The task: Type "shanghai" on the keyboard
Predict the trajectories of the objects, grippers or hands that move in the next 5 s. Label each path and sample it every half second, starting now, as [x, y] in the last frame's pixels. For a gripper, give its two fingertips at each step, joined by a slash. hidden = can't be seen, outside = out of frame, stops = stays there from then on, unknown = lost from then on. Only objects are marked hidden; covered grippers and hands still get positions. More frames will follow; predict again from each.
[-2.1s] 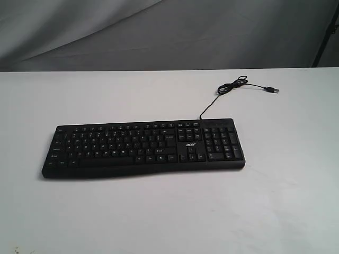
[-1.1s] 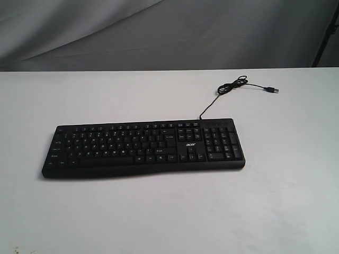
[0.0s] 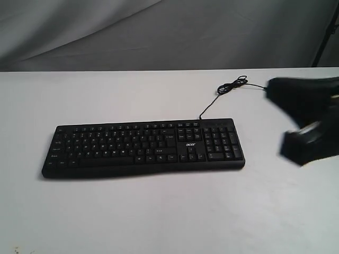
robot's right gripper: [271, 85]/[271, 85] [91, 156]/[91, 156] [88, 164]/[88, 164] [60, 135]/[60, 135] [67, 145]/[67, 145] [69, 141]/[69, 141] [72, 146]/[72, 146] [71, 145]/[71, 145] [71, 145]/[71, 145] [72, 147]/[72, 147] [85, 133]/[85, 133]

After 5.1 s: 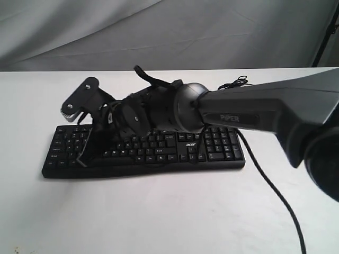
robot's right gripper: [96, 136]/[96, 136] [109, 142]/[109, 142] [109, 141]/[109, 141] [108, 139]/[108, 139] [108, 141]/[108, 141] [110, 144]/[110, 144] [109, 142]/[109, 142] [65, 139]/[65, 139] [64, 145]/[64, 145] [65, 148]/[65, 148] [66, 147]/[66, 147]

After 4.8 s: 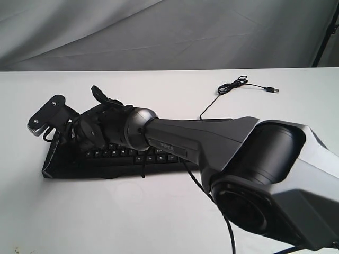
robot's right gripper: [65, 148]/[65, 148] [83, 134]/[83, 134] [110, 148]/[110, 148] [109, 146]/[109, 146] [110, 151]/[110, 151] [113, 146]/[113, 146] [114, 150]/[114, 150] [100, 141]/[100, 141] [101, 146]/[101, 146] [100, 145]/[100, 145] [112, 143]/[112, 143]

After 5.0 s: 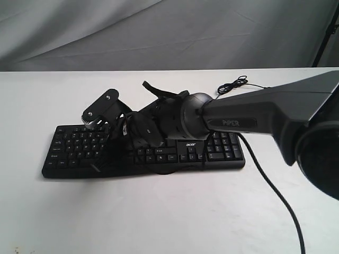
robot's right gripper: [112, 143]/[112, 143] [109, 139]/[109, 139] [110, 143]/[110, 143] [109, 143]/[109, 143] [100, 137]/[100, 137] [63, 138]/[63, 138] [62, 144]/[62, 144] [62, 145]/[62, 145] [68, 145]/[68, 145] [68, 145]/[68, 145] [87, 130]/[87, 130]

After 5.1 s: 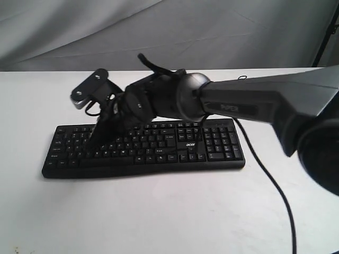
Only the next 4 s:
robot's right gripper: [102, 129]/[102, 129] [122, 132]/[122, 132] [126, 136]/[126, 136] [126, 137]/[126, 137] [115, 108]/[115, 108] [202, 181]/[202, 181] [315, 176]/[315, 176] outside outside

